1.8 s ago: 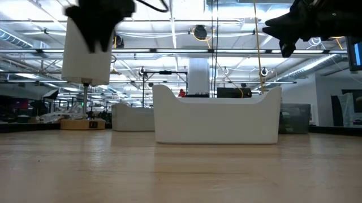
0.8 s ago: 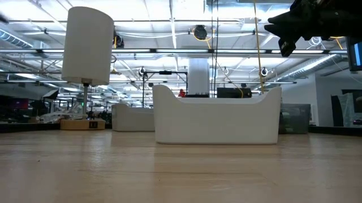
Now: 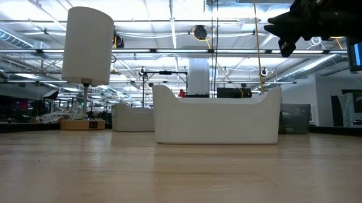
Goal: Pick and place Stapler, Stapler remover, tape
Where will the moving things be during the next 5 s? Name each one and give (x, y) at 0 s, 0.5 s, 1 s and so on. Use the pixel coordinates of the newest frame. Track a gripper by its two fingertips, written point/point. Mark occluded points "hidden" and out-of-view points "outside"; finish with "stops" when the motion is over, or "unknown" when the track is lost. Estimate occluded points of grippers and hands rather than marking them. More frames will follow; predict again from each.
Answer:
teal tape roll: hidden (86, 52) (156, 45) (160, 85) (147, 101) (132, 109) (132, 111) (132, 113) hidden hidden hidden
robot's left gripper: outside (80, 71)/(84, 69) (158, 46)/(160, 45) (162, 88)/(164, 88) (134, 98)/(136, 99) (116, 111)/(118, 112) (117, 114)/(120, 115) (117, 115)/(121, 118) (126, 103)/(136, 108) (151, 85)/(162, 87) (171, 66)/(187, 60)
robot's right gripper: (268, 21)/(265, 27) (268, 21)/(265, 27) (268, 21)/(264, 27) (267, 22)/(264, 28) (267, 22)/(264, 29) (267, 22)/(264, 28) (267, 22)/(264, 28) (267, 22)/(264, 28) (267, 22)/(264, 28) (280, 8)/(276, 17) outside

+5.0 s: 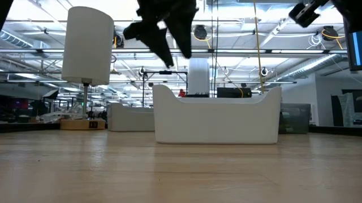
robot's left gripper: (171, 66)/(187, 60) (189, 36)/(209, 19) (176, 14)/outside (135, 22)/outside (127, 34)/(136, 14) (121, 30)/(128, 7) (120, 31)/(127, 9) stops

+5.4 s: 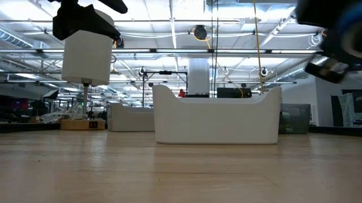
dark blue tape roll: (356, 34) (284, 17) (212, 0) (194, 5) (187, 14) (184, 12) (181, 12) (171, 25) (161, 37) (158, 60) (151, 89)
robot's left gripper: (119, 33)/(127, 12) (129, 38)/(139, 19) (163, 7)/outside (164, 11)/outside (166, 12)/outside (169, 18)/(177, 7) (174, 19)/(180, 10) (171, 29)/(172, 27) (160, 35)/(161, 34) (158, 55)/(159, 55) (150, 92)/(152, 93)
robot's right gripper: (359, 53)/(354, 58) (228, 2)/(227, 6) outside (190, 10)/(189, 13) (185, 25)/(184, 28) (178, 20)/(178, 23) (178, 23)/(178, 26) (184, 28)/(183, 41) (196, 21)/(193, 36) (205, 9)/(199, 22) (242, 7)/(231, 18)

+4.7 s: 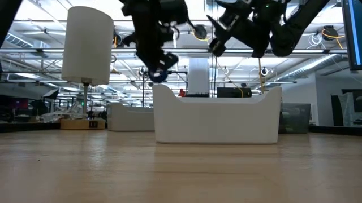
dark blue tape roll: (158, 74) (146, 100) (140, 103) (141, 115) (141, 115) (141, 112) (141, 113) hidden hidden hidden hidden
robot's left gripper: (154, 69)/(155, 70) (140, 98)/(141, 98) (132, 102)/(134, 102) (132, 115)/(134, 115) (130, 114)/(134, 115) (131, 110)/(134, 110) (131, 111)/(134, 112) (124, 109)/(134, 113) (135, 98)/(148, 100) (152, 71)/(164, 69) (144, 63)/(156, 56)
robot's right gripper: (214, 3)/(206, 15) (253, 15)/(243, 25) (258, 23)/(250, 31) (258, 23)/(250, 32) (258, 24)/(250, 33) (257, 26)/(249, 35) (257, 26)/(250, 35) (257, 26)/(250, 35) (257, 25)/(250, 35) (244, 28)/(241, 38) (246, 8)/(240, 18)

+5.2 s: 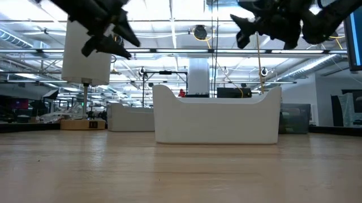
red tape roll: hidden hidden hidden hidden hidden hidden (207, 49) (197, 17) (194, 13) (193, 12) (191, 16)
robot's left gripper: (133, 56)/(143, 46) (108, 47)/(112, 34) (102, 44)/(104, 31) (102, 44)/(104, 30) (102, 44)/(104, 30) (105, 38)/(107, 22) (127, 16)/outside (155, 8)/outside (175, 11)/outside (179, 10)/outside (192, 12)/outside
robot's right gripper: (239, 3)/(232, 13) (225, 43)/(221, 48) (235, 84)/(232, 88) (240, 115)/(239, 116) (239, 129)/(238, 129) (236, 124)/(236, 124) (205, 53)/(206, 54) (193, 21)/(193, 23) (190, 15)/(189, 17) (188, 18)/(188, 20) (185, 21)/(185, 24)

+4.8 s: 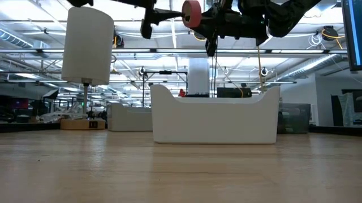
red tape roll: (192, 14) (190, 17) (182, 30) (167, 56) (152, 81) (143, 100) (142, 109) (142, 112) (143, 114) stops
robot's left gripper: (184, 11)/outside (195, 13)/outside (191, 23)/(192, 20) (159, 58)/(161, 56) (153, 85)/(155, 84) (152, 107)/(154, 107) (146, 112)/(148, 112) (145, 116)/(149, 117) (141, 115)/(153, 116) (144, 84)/(157, 81) (127, 68)/(142, 67)
robot's right gripper: (187, 20)/(187, 22) (185, 23)/(185, 26) (192, 30)/(189, 44) (201, 34)/(198, 49) (203, 38)/(200, 52) (204, 39)/(201, 53) (206, 37)/(202, 51) (206, 37)/(202, 51) (206, 37)/(202, 51) (206, 37)/(202, 51) (211, 54)/(210, 68)

